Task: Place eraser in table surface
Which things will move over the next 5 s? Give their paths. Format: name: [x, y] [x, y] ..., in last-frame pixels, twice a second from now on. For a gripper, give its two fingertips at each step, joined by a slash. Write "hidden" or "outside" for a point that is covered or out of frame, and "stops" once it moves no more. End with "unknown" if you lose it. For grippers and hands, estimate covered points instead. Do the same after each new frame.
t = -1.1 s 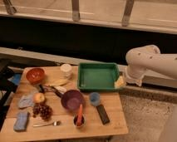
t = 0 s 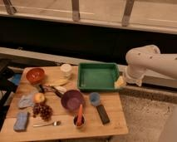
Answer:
dark rectangular eraser: [103, 114] [103, 114] [103, 114] [103, 114] [103, 114] [103, 114] [103, 114] [103, 114] [103, 114] [104, 114] [106, 114]
robot's right gripper: [118, 87]/[139, 85] [118, 87]/[139, 85] [118, 87]/[139, 85] [116, 93]/[136, 89] [111, 101]/[130, 97] [104, 105]/[122, 99] [103, 106]/[121, 100] [99, 108]/[116, 102] [96, 112]/[112, 106] [96, 114]/[111, 109] [101, 113]/[106, 112]

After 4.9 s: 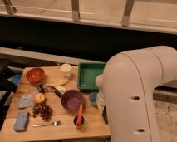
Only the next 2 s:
dark rectangular eraser: [106, 114] [107, 112] [116, 105] [115, 104] [111, 105]
robot's right gripper: [100, 113]/[107, 112] [104, 112]/[105, 111] [114, 103]/[115, 103] [116, 99]/[122, 98] [106, 102]/[122, 101]

